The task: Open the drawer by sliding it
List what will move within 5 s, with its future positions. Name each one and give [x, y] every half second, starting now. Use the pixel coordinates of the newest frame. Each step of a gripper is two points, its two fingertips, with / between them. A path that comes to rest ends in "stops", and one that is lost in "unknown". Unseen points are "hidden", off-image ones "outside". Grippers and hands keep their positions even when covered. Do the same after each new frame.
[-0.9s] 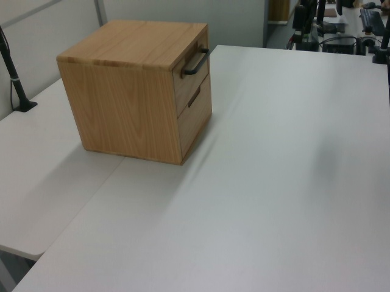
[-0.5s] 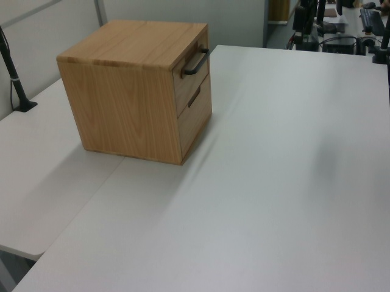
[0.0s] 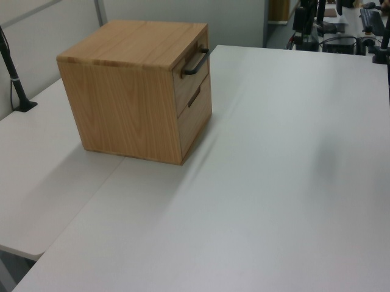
wooden drawer with black handle: [162, 71] [162, 71] [162, 71] [162, 71] [162, 71] [162, 71] [166, 71] [183, 74] [210, 76] [223, 78] [223, 79]
gripper: [306, 35]/[298, 45] [306, 38]/[297, 47] [285, 44]/[269, 49] [246, 54]/[220, 43] [221, 65]/[198, 50] [206, 65]/[197, 59] [203, 65]/[199, 62] [230, 66]/[226, 63] [261, 67]/[256, 65] [278, 70]/[272, 68] [300, 68]/[274, 63]

